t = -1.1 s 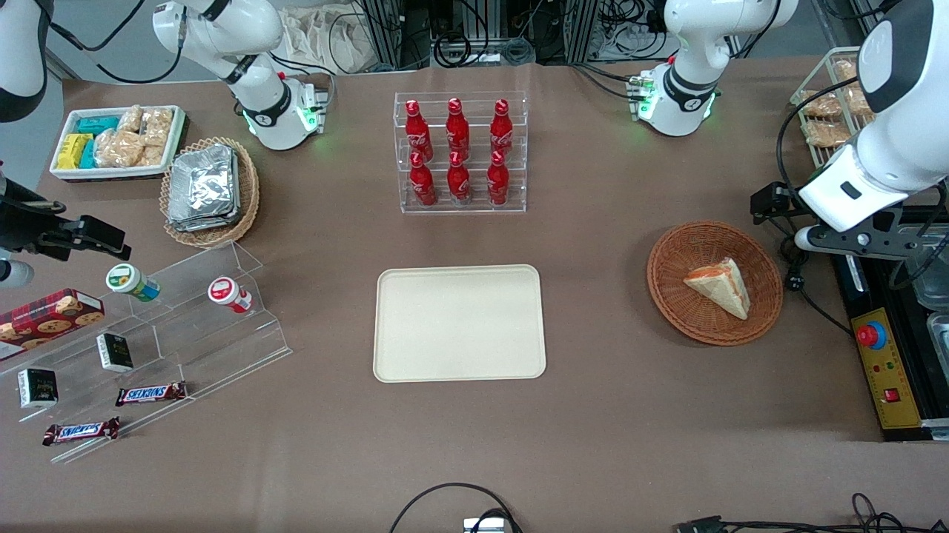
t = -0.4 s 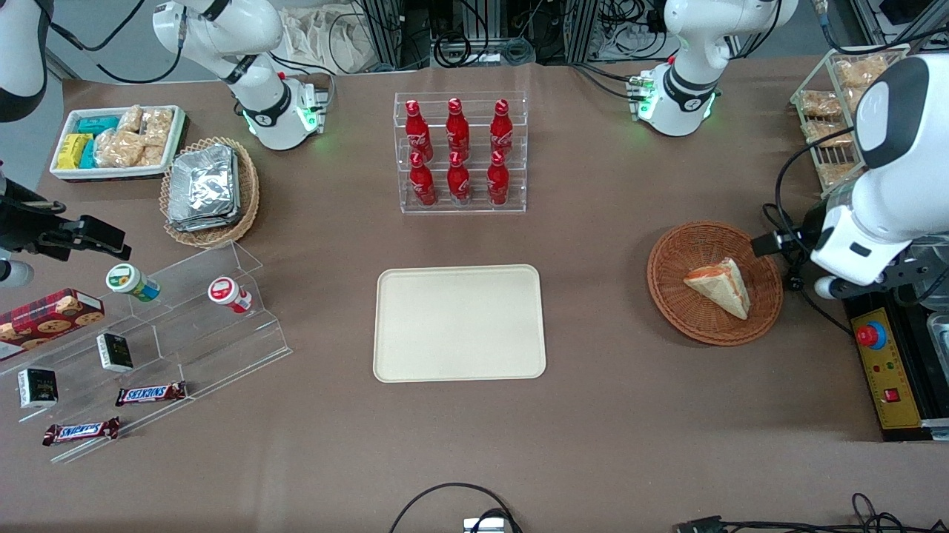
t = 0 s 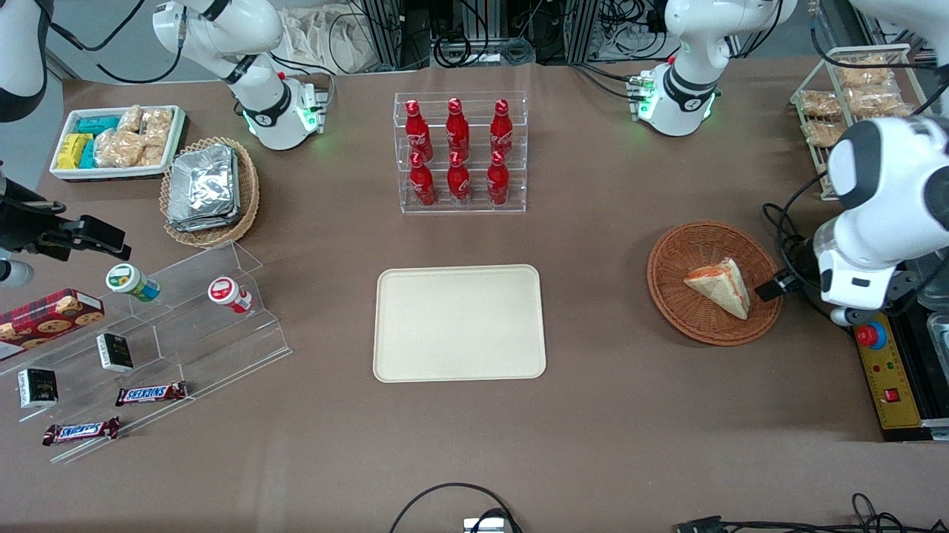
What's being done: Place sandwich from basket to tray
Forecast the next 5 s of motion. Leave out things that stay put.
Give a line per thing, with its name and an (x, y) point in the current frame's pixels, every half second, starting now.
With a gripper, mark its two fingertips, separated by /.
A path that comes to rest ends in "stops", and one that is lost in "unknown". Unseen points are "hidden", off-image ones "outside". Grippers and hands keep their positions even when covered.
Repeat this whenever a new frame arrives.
triangular sandwich: (721, 286) (721, 286) (721, 286) (726, 286) (735, 287) (702, 301) (578, 323) (525, 327) (516, 326) hidden (519, 320)
gripper: (761, 292)/(798, 266) (724, 290)/(750, 261) (715, 283)/(740, 254) (709, 286)/(726, 264) (725, 282)/(735, 269) (700, 288)/(709, 282) (575, 306)/(585, 304) (522, 307)/(530, 306) (506, 306)/(532, 303) (529, 307)/(571, 298) (606, 288)/(652, 272)

